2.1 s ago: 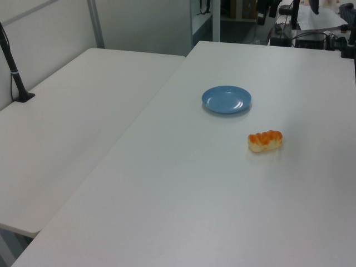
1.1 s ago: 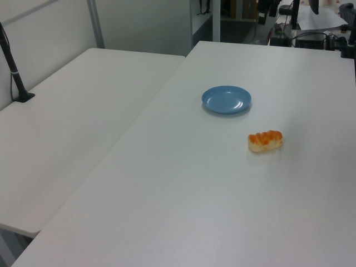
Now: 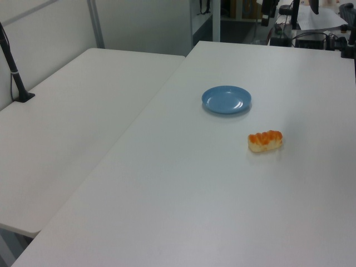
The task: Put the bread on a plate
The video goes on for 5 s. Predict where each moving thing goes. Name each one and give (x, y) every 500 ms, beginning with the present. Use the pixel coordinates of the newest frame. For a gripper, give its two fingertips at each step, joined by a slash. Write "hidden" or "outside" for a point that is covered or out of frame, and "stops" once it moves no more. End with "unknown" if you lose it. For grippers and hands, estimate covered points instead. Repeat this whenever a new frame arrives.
bread roll with orange top: (265, 141) (265, 141) (265, 141) (265, 141) (265, 141) (265, 141) (265, 141) (265, 141) (266, 143) (262, 138) (256, 128)
gripper: (271, 18)/(265, 26) (271, 18)/(265, 27) (270, 49)/(275, 59) (273, 85)/(284, 97) (270, 108)/(284, 122) (264, 118)/(276, 132) (258, 125)/(270, 139) (262, 131)/(274, 144) (263, 135)/(272, 147) (263, 141)/(269, 149) (256, 128)/(261, 135)

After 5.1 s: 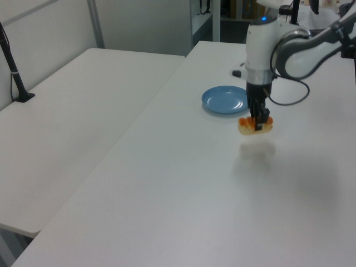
bread roll with orange top: (255, 126) (237, 94) (228, 87) (230, 90) (228, 97) (227, 97) stops
gripper: (254, 122)/(258, 129) (236, 92)/(237, 98) (228, 85)/(227, 89) (233, 91)/(231, 95) (230, 96)/(227, 100) (231, 87)/(225, 97) (233, 67)/(225, 77) (268, 23)/(259, 32) (283, 7)/(272, 14) (276, 8)/(265, 17) (277, 9)/(266, 18)

